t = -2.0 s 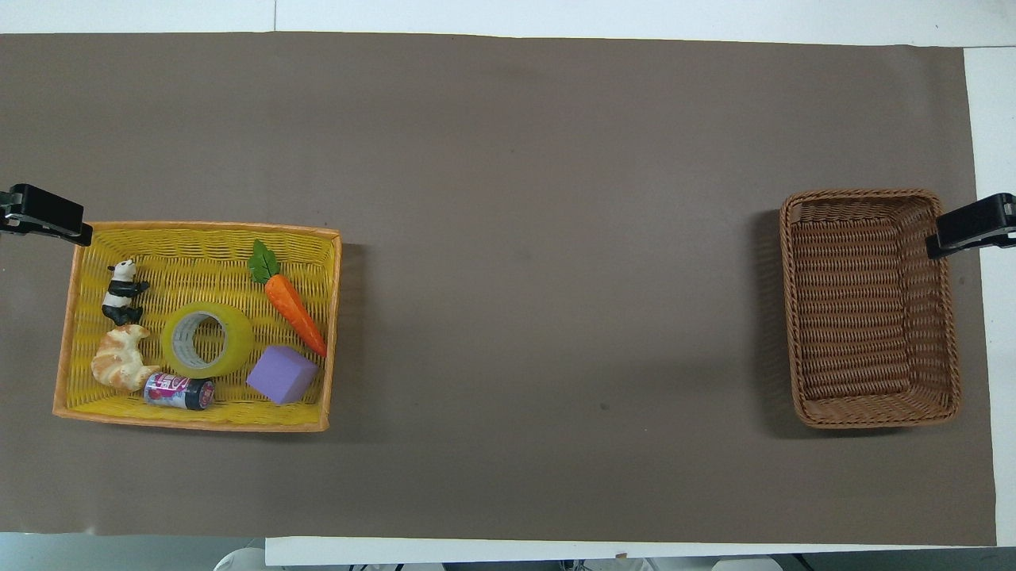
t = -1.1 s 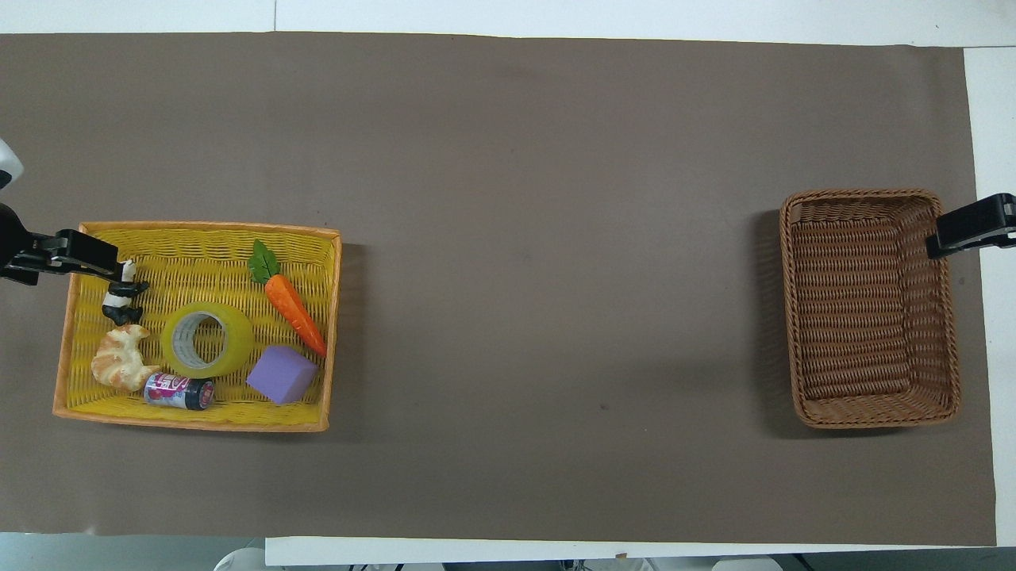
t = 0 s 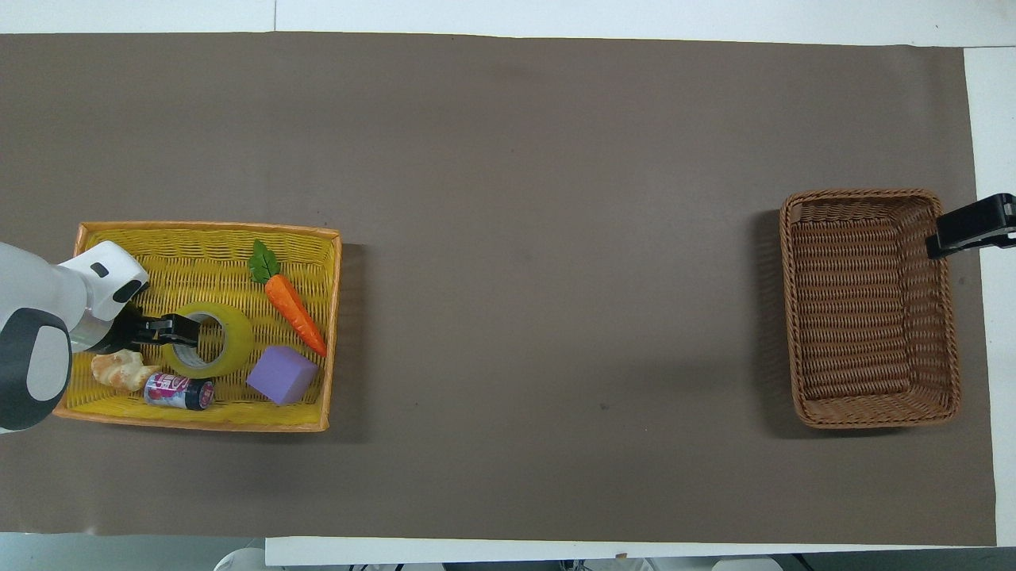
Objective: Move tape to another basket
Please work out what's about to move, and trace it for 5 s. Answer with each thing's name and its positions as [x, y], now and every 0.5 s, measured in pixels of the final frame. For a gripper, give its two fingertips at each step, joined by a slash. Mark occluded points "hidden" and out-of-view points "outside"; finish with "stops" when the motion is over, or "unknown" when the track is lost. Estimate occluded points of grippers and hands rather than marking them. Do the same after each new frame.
yellow tape roll: [206, 339] [206, 339] [206, 340] [208, 342] [211, 347] [170, 296] [291, 273] [383, 280] [417, 288] [435, 292] [440, 295]
robot's left gripper: [189, 338]/[135, 343] [190, 340]/[150, 344] [200, 349]/[161, 352] [197, 352]/[175, 353] [192, 349]/[178, 350] [151, 299]/[136, 300] [259, 266]/[243, 269] [370, 287]/[355, 291] [393, 295]/[378, 299] [413, 300]/[397, 304] [417, 302]/[401, 306]
robot's right gripper: outside/[936, 247] outside/[936, 247] outside/[936, 247] outside/[936, 247] outside/[936, 247] outside/[936, 247] outside/[936, 247] [1010, 245]/[923, 252] [813, 248]/[774, 257] [582, 257]/[549, 250] [516, 287]/[478, 273]

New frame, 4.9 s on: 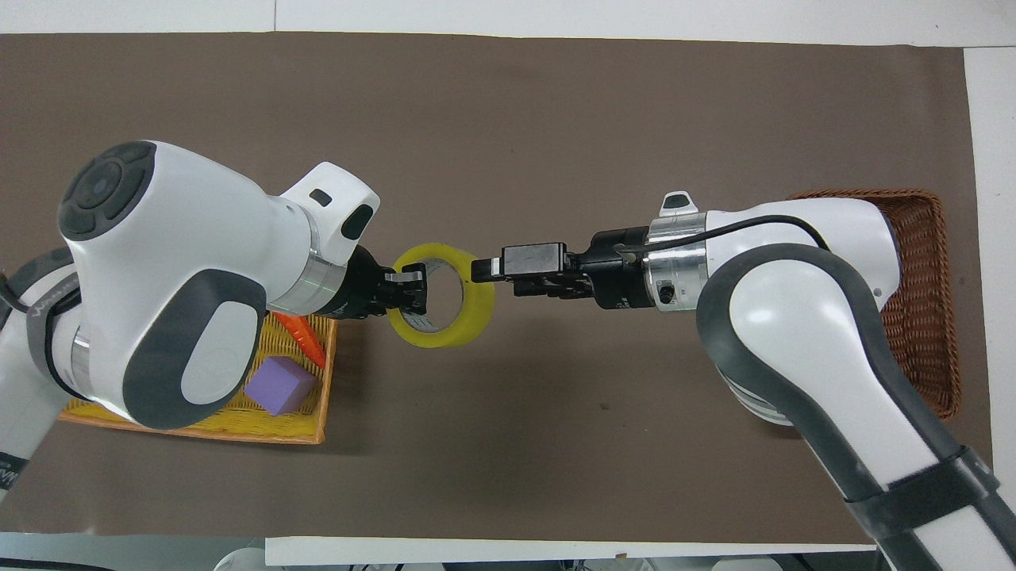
yellow tape roll: [440, 295] [440, 295] [439, 294] [438, 292] [438, 292] [498, 276] [654, 262] [822, 273] [858, 300] [854, 309] [857, 315]
robot's left gripper: [417, 303]/[401, 306] [417, 302]/[401, 306] [417, 302]/[401, 306] [416, 301]/[400, 305] [421, 291]/[394, 300] [335, 247]/[267, 272] [124, 245]/[55, 264] [52, 252]/outside [63, 235]/outside [61, 236]/outside [71, 235]/outside
robot's right gripper: [516, 286]/[478, 273] [504, 301]/[464, 289] [492, 310]/[453, 300] [481, 308]/[457, 302] [482, 307]/[459, 300] [499, 302]/[476, 296] [698, 267]/[685, 261] [888, 288]/[883, 285] [875, 306]/[871, 306] [883, 314]/[878, 315] [880, 322]/[873, 326]

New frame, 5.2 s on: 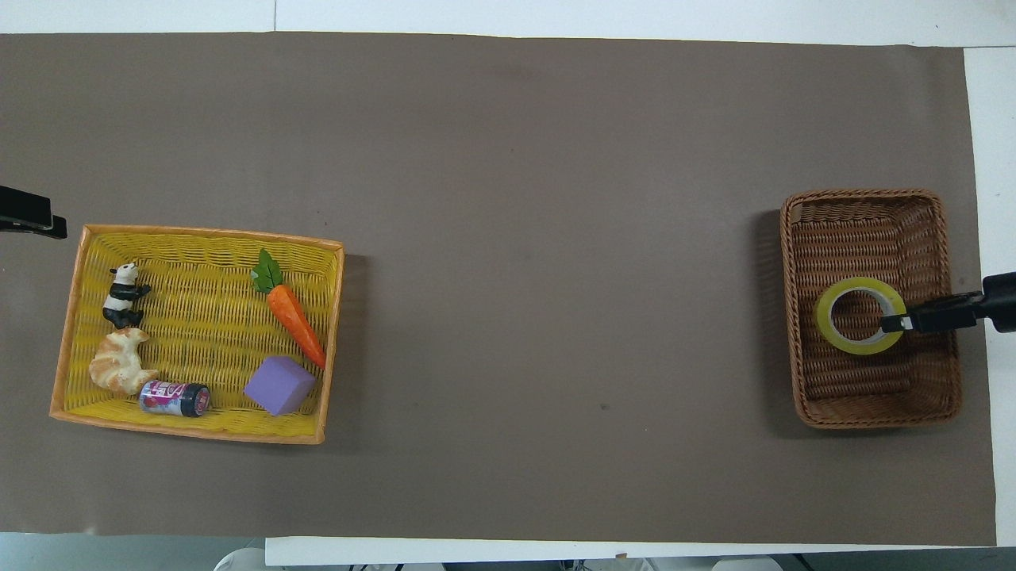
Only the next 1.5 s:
robot's left gripper: [55, 228]/outside [75, 219]/outside [86, 229]/[3, 229] [83, 231]/[0, 231]
robot's right gripper: [893, 314]/[881, 322] [928, 273]/[902, 293] [966, 228]/[908, 255] outside/[930, 251]

